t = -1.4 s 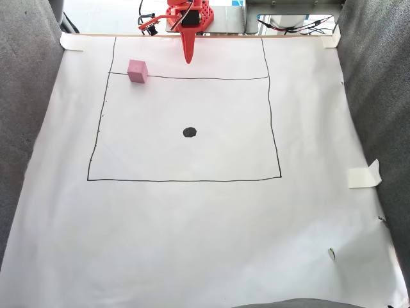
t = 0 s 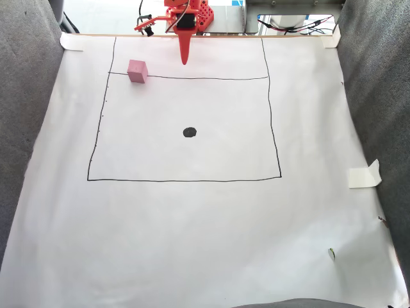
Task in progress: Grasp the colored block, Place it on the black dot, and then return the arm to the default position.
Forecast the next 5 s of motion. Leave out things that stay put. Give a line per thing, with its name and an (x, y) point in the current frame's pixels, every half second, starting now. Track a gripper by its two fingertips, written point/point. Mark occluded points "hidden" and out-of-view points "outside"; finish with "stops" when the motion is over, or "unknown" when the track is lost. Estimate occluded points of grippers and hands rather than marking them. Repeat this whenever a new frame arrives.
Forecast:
gripper: (184, 67)/(184, 67) (168, 32)/(168, 32) (145, 50)/(145, 50) (141, 49)/(141, 49) (142, 55)/(142, 56) (140, 60)/(138, 64) (140, 51)/(134, 66) (135, 54)/(127, 73) (143, 59)/(134, 79) (144, 62)/(136, 81) (143, 64)/(136, 77)

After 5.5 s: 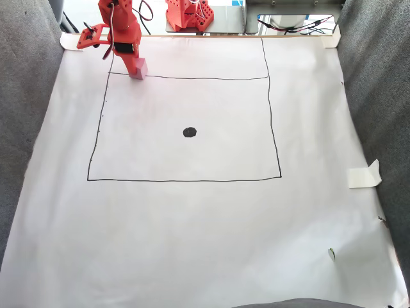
pink block: (138, 69) (158, 73) (174, 83) (187, 96) (187, 108) (186, 116) (188, 119) (189, 122) (189, 124) stops
gripper: (141, 66)/(137, 72) (157, 69)/(154, 75) (175, 81)/(172, 87) (185, 92)/(183, 98) (185, 107)/(182, 114) (187, 116)/(185, 122) (188, 113)/(185, 119) (189, 114)/(187, 121) (189, 115)/(186, 121) (188, 119)/(185, 125) (186, 125)/(183, 130)

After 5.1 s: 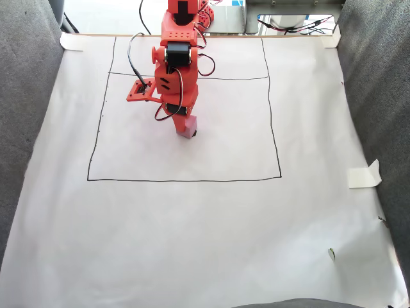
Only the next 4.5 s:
gripper: (186, 125)/(183, 131) (186, 124)/(182, 133) (187, 123)/(178, 143) (191, 104)/(182, 127) (177, 62)/(174, 64) (179, 56)/(179, 56) (180, 66)/(180, 66) (191, 67)/(191, 67) stops

